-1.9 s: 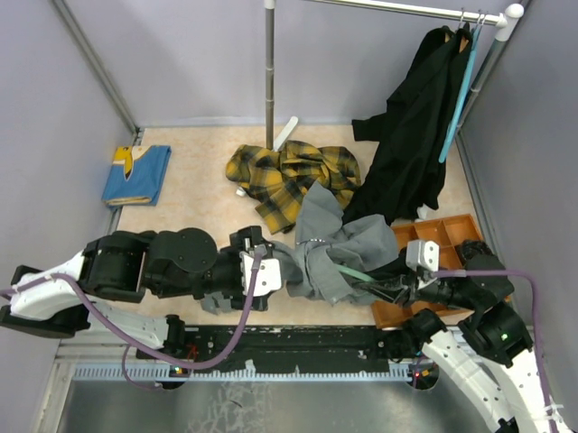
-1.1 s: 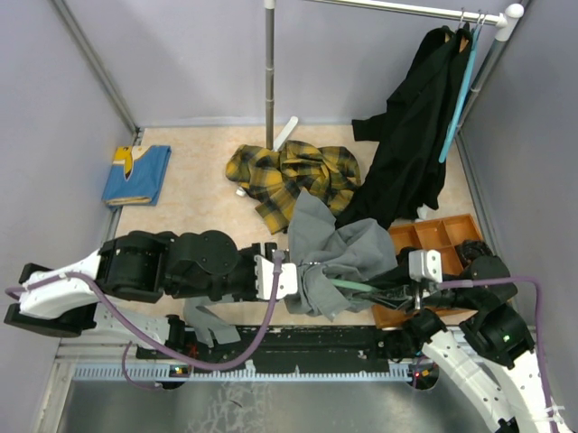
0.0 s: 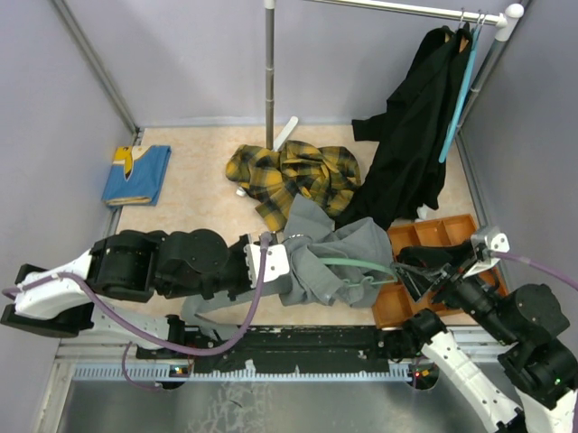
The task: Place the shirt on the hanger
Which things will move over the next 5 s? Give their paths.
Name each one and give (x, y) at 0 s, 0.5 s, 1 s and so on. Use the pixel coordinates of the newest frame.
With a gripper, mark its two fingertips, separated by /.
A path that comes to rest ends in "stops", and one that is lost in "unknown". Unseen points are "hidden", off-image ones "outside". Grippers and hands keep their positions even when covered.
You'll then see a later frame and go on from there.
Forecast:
gray shirt: (312, 267) (312, 275) (307, 276) (301, 279) (301, 280) (301, 280) (299, 278) (298, 278) (298, 276) (300, 273) (303, 272)
green hanger: (325, 271) (323, 289) (312, 292) (305, 294) (307, 294) (311, 291) (315, 284) (317, 282) (321, 277) (325, 268) (327, 260)
robot's left gripper: (278, 266)/(279, 271) (284, 282)/(285, 287) (268, 281)/(268, 287) (264, 278)/(264, 284) (269, 274)/(268, 280) (272, 267)/(272, 273) (275, 258)/(275, 263) (276, 255)/(276, 261) (276, 253)/(277, 259) (279, 243)/(280, 249) (279, 238)/(280, 243)
robot's right gripper: (393, 259)/(410, 245) (392, 254)/(412, 247) (361, 278)/(369, 267) (349, 294)/(350, 281) (343, 299)/(343, 288) (339, 300)/(339, 292) (336, 299)/(336, 292) (336, 301)/(335, 293) (334, 289)/(333, 282) (339, 286)/(337, 282) (338, 284)/(336, 281)

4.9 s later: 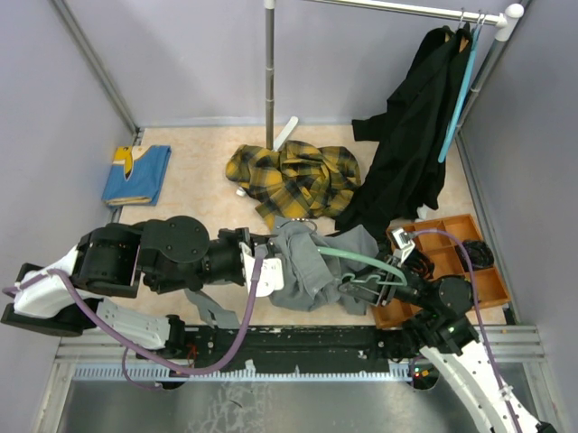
green hanger: (327, 261) (329, 256) (331, 251) (328, 248) (316, 252) (310, 260) (311, 262) (307, 256) (312, 252) (327, 251) (329, 253)
robot's left gripper: (279, 238)/(280, 244) (285, 232)/(286, 238) (287, 225)/(288, 230) (281, 223)/(283, 228) (264, 229)/(265, 234) (261, 234)/(262, 240) (259, 244)/(260, 250) (263, 243)/(264, 249) (265, 236)/(269, 254) (259, 230)/(272, 257) (276, 208)/(304, 230)
robot's right gripper: (339, 284)/(336, 282) (339, 282)/(336, 280) (338, 279)/(335, 278) (337, 277)/(336, 277) (344, 263)/(344, 263) (367, 260)/(367, 260) (373, 258)/(373, 258) (375, 256)/(375, 256) (383, 254)/(383, 254) (377, 250)/(377, 250) (377, 252)/(378, 252)

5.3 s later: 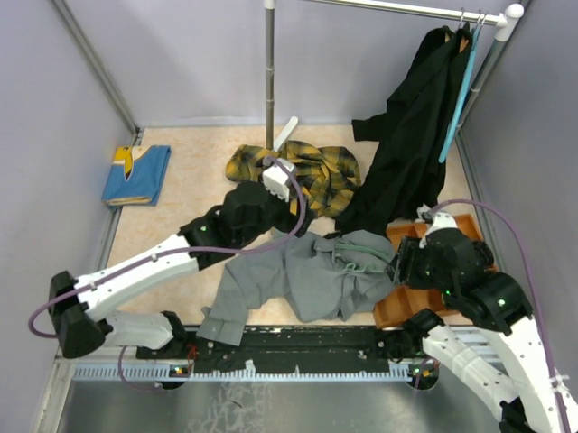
gray shirt: (309, 278) (309, 280) (310, 285) (312, 288) (312, 288) (310, 289) (313, 267) (317, 244) (321, 236) (323, 235) (313, 232)
green hanger: (332, 258) (336, 262) (340, 268) (343, 273) (343, 273) (345, 269) (357, 244) (369, 221) (374, 216) (374, 219) (377, 225)
robot's left gripper: (293, 199)/(318, 213) (303, 232)/(320, 245) (301, 277)/(316, 288) (304, 283)/(318, 293) (305, 283)/(319, 294) (301, 281)/(316, 292) (275, 229)/(298, 250) (239, 195)/(273, 213) (276, 181)/(308, 200) (300, 182)/(314, 190) (275, 167)/(275, 167)
robot's right gripper: (387, 267)/(403, 268) (391, 255)/(408, 255) (355, 246)/(369, 244) (336, 252)/(347, 249) (327, 235)/(338, 236) (329, 232)/(329, 232) (337, 198)/(337, 198) (356, 162)/(356, 162) (365, 159)/(365, 159) (364, 162)/(364, 162) (375, 171)/(375, 171)

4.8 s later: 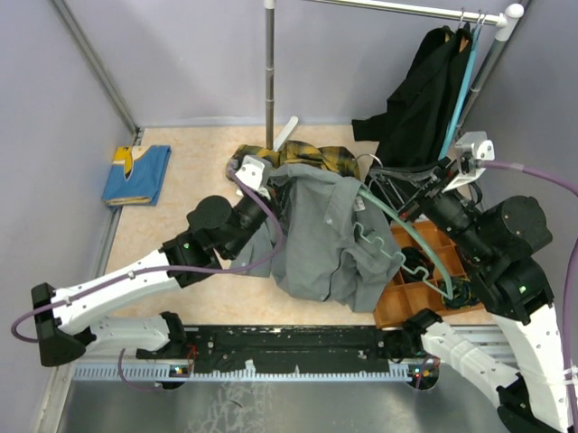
gray shirt: (322, 233) (294, 229) (201, 195) (190, 226) (193, 233) stops
green hanger: (374, 221) (384, 234) (384, 236) (381, 245) (370, 250) (349, 248) (320, 238) (284, 223) (232, 212) (200, 216) (198, 232)
robot's left gripper: (293, 174)/(293, 174) (224, 146)/(224, 146) (110, 82)/(110, 82) (193, 153)/(201, 154) (212, 152)/(241, 177) (270, 184)/(271, 223) (307, 224)/(306, 231) (275, 211)/(276, 214) (209, 206)/(211, 207) (178, 202)/(181, 201) (179, 225)/(185, 222)
robot's right gripper: (371, 166)/(371, 166) (386, 181)/(386, 181) (386, 183)/(386, 183) (377, 191)/(377, 191) (361, 199)/(361, 199) (338, 205)/(338, 205) (330, 204)/(330, 204) (340, 199)/(350, 186) (325, 187)/(343, 181) (308, 170)/(328, 166) (316, 177)/(330, 174)

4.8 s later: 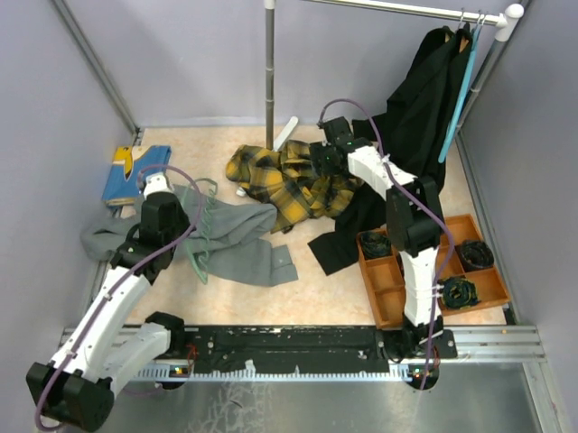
yellow plaid shirt: (294, 180) (294, 180) (291, 138) (308, 179) (313, 201) (316, 222) (319, 236) (315, 234) (310, 231) stops
robot's left gripper: (183, 216)/(185, 216) (166, 232)/(189, 219) (152, 195)/(185, 186) (164, 142)/(199, 161) (216, 171)/(240, 190) (253, 197)/(274, 216) (263, 190)/(281, 203) (269, 172)/(269, 172) (269, 148)/(269, 148) (268, 146)/(268, 146) (262, 148)/(262, 148)
robot's right gripper: (315, 176)/(334, 172) (325, 167)/(325, 167) (288, 80)/(288, 80) (337, 97)/(337, 97) (310, 200)/(310, 200) (306, 193)/(306, 193) (301, 198)/(301, 198) (307, 199)/(322, 192) (316, 203)/(334, 196) (294, 228)/(315, 225) (304, 220)/(308, 220)

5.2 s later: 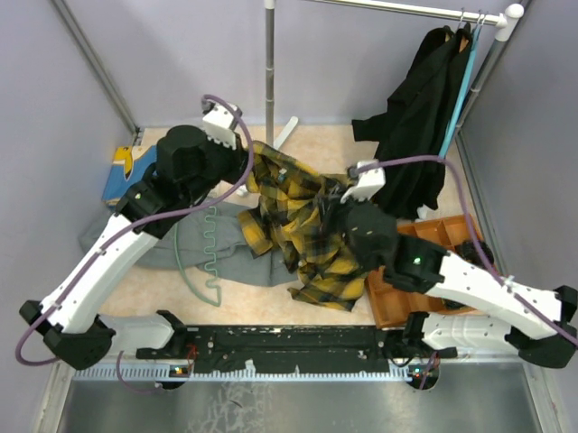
green hanger: (196, 238) (196, 238) (196, 238) (196, 238) (196, 238) (196, 238) (196, 238) (196, 237) (194, 234) (193, 231) (179, 200)
yellow plaid shirt: (307, 226) (303, 163) (300, 194) (298, 225) (296, 245) stops
robot's left gripper: (253, 153)/(253, 153) (242, 86)/(242, 86) (268, 162)/(268, 162) (272, 220)/(276, 222) (198, 196)/(227, 195) (178, 238)/(200, 226) (168, 248)/(184, 237) (173, 248)/(178, 244) (172, 248)/(177, 245) (177, 250)/(178, 249) (160, 210)/(160, 210)
robot's right gripper: (318, 195)/(318, 195) (359, 47)/(359, 47) (323, 149)/(323, 149) (361, 221)/(361, 221) (346, 221)/(365, 218) (340, 240)/(357, 236) (335, 245)/(352, 241) (334, 247)/(350, 242) (332, 247)/(349, 242) (332, 247)/(348, 242) (336, 237)/(354, 232)

